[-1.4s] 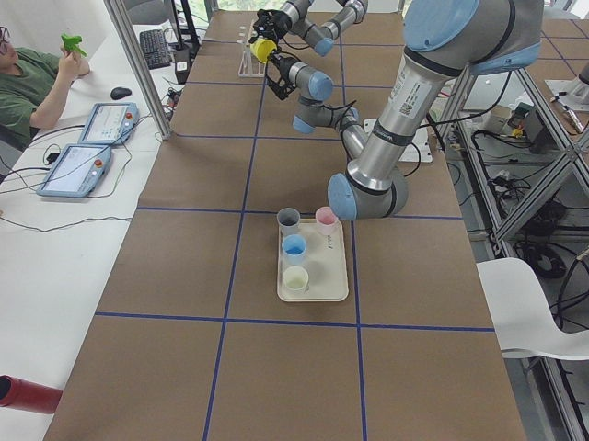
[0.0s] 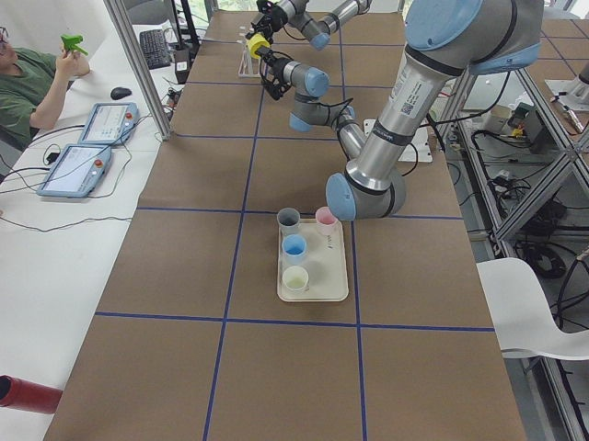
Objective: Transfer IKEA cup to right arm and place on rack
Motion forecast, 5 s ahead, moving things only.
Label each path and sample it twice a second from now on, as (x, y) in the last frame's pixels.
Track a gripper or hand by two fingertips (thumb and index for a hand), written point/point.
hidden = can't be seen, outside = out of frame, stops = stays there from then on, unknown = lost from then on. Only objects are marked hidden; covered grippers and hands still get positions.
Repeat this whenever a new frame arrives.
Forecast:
yellow cup: (258, 44) (256, 36) (255, 28) (255, 23) (256, 23) (257, 24) (259, 25) (260, 27) (261, 28) (262, 30) (261, 42)
robot's left gripper: (270, 71)/(257, 53) (266, 92)/(256, 71) (274, 109)/(268, 85) (281, 123)/(276, 101) (282, 128)/(277, 108) stops
robot's right gripper: (249, 40)/(253, 52) (248, 35)/(251, 41) (248, 27)/(251, 25) (249, 21)/(252, 15) (251, 23)/(254, 15) (253, 28)/(255, 20) (254, 29)/(257, 21) (255, 30)/(258, 22) (256, 32)/(259, 24) stops

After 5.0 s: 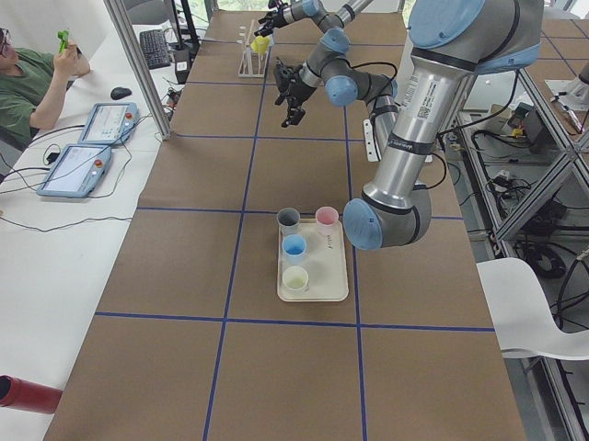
green-handled reacher tool: (63, 43) (63, 43) (63, 43) (63, 42) (61, 43) (59, 43) (57, 43) (51, 41) (46, 39) stops
robot's left gripper: (283, 127)/(277, 106) (284, 131)/(278, 111) (290, 156)/(287, 138) (316, 178)/(313, 159) (323, 203)/(321, 182) (331, 233)/(329, 210) (330, 235)/(327, 212) (324, 236)/(322, 214) (322, 237)/(320, 218) stops
robot's right gripper: (257, 35)/(260, 24) (256, 32)/(260, 22) (261, 36)/(264, 32) (269, 53)/(273, 56) (274, 60)/(278, 67) (274, 62)/(279, 71) stops

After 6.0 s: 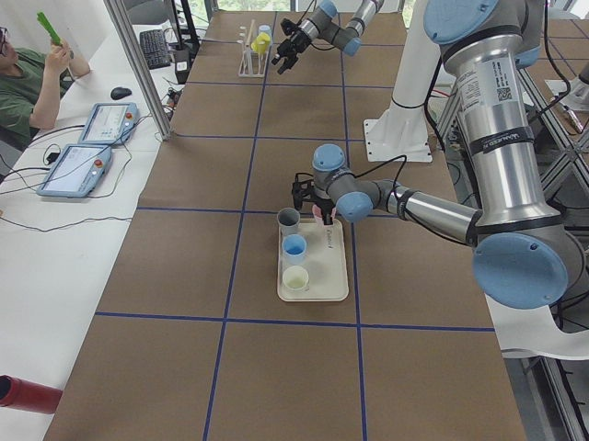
pink cup: (323, 214) (311, 200) (288, 165) (265, 131) (248, 103) (250, 96) (252, 89) (258, 85) (262, 83) (265, 81) (268, 79)
green-handled reacher tool: (52, 32) (50, 30) (49, 33) (47, 37) (44, 42) (35, 53) (26, 64) (24, 63) hidden hidden hidden
hand on the left: (53, 46)/(64, 40) (52, 45)/(62, 38) (51, 46)/(61, 40) (50, 46)/(61, 42) (47, 51)/(58, 48) (39, 65)/(50, 62) (31, 80)/(41, 76) (34, 59)/(48, 55) (31, 54)/(44, 50) (26, 54)/(36, 49) (22, 53)/(28, 49)
robot's left gripper: (325, 221)/(325, 221) (316, 208)/(315, 207) (284, 163)/(284, 163) (265, 127)/(265, 127) (253, 115)/(253, 115) (256, 103)/(256, 102) (261, 98)/(260, 98) (267, 95)/(267, 94) (271, 93)/(271, 92) (274, 91)/(274, 90) (276, 89)/(276, 88)
robot's right gripper: (274, 65)/(280, 74) (274, 65)/(280, 74) (274, 66)/(280, 75) (270, 64)/(277, 77) (265, 66)/(273, 82) (259, 69)/(268, 87) stops

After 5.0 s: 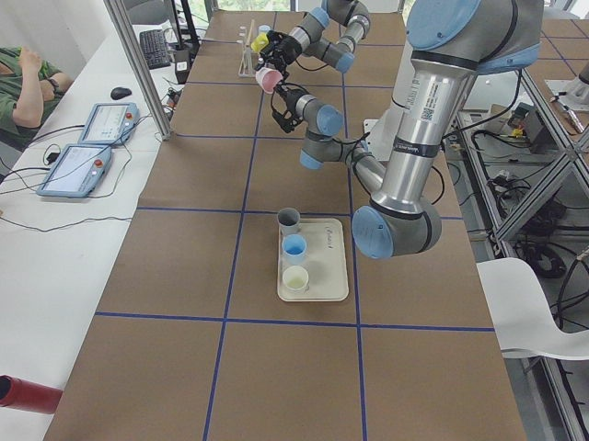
pink cup: (269, 79) (265, 77) (262, 75) (258, 71) (255, 60) (251, 48) (251, 35) (251, 29) (253, 27) (257, 27) (260, 27)
green-handled reacher tool: hidden hidden hidden (99, 58) (108, 55) (116, 54) stops
hand on the left: (21, 53)/(28, 49) (41, 64)/(47, 63) (61, 75)/(67, 78) (74, 83)/(79, 89) (39, 74)/(41, 72) (7, 66)/(6, 57) outside outside outside outside outside
hand on the right: outside outside outside (99, 58)/(109, 53) (108, 56)/(116, 51) (115, 53)/(123, 50) (114, 54)/(123, 51) outside outside outside outside
robot's left gripper: (276, 89)/(276, 88) (278, 91)/(274, 86) (285, 103)/(272, 84) (277, 115)/(264, 95) (256, 130)/(242, 105) (248, 148)/(237, 119) (244, 166)/(237, 135) (231, 192)/(231, 162) (243, 208)/(245, 182) (248, 208)/(249, 182) (248, 208)/(250, 182)
robot's right gripper: (258, 72)/(267, 89) (258, 75)/(265, 88) (255, 71)/(262, 84) (247, 67)/(252, 77) (244, 64)/(248, 67) (244, 50)/(249, 45) (246, 42)/(251, 34) (246, 37)/(251, 28) (249, 30)/(254, 20) (257, 28)/(261, 18) (258, 33)/(262, 23)

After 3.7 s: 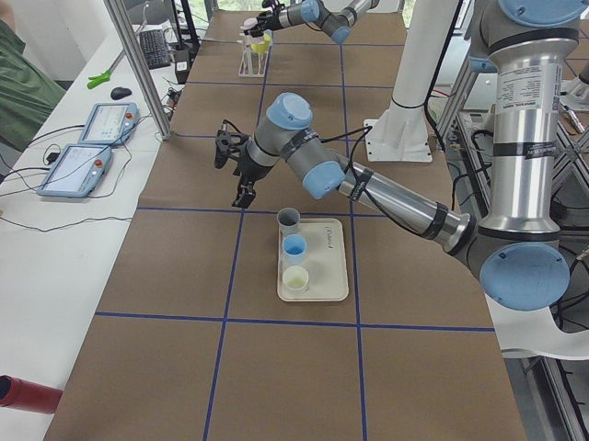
pink cup: (251, 27) (255, 27) (258, 27) (261, 28) (259, 30) (257, 31) (256, 33) (256, 34) (259, 42) (264, 51) (264, 51)
robot's left gripper: (234, 204)/(236, 176) (247, 208)/(249, 183) stops

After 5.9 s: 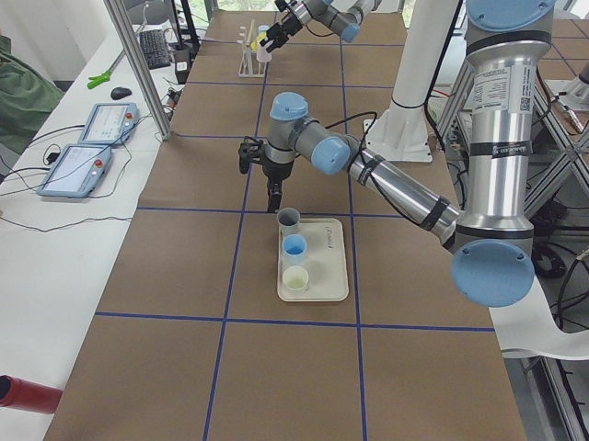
pale cream cup: (295, 279) (295, 279) (295, 279) (295, 279) (295, 279) (295, 279) (295, 279) (295, 277) (286, 265) (255, 234) (237, 189)
robot's left gripper: (270, 211)/(270, 189) (285, 247)/(289, 224) (283, 286)/(289, 259) (279, 310)/(284, 281) (279, 313)/(281, 284) (284, 306)/(287, 278) (292, 303)/(296, 276) (296, 292)/(297, 284) (290, 275)/(290, 274) (262, 252)/(262, 251) (241, 197)/(241, 197)
robot's right gripper: (262, 46)/(268, 52) (273, 58)/(278, 67) (274, 60)/(278, 71) (274, 60)/(279, 71) (274, 60)/(278, 71) (274, 60)/(278, 71) (274, 60)/(278, 71) (274, 60)/(278, 71) (274, 62)/(279, 73) stops

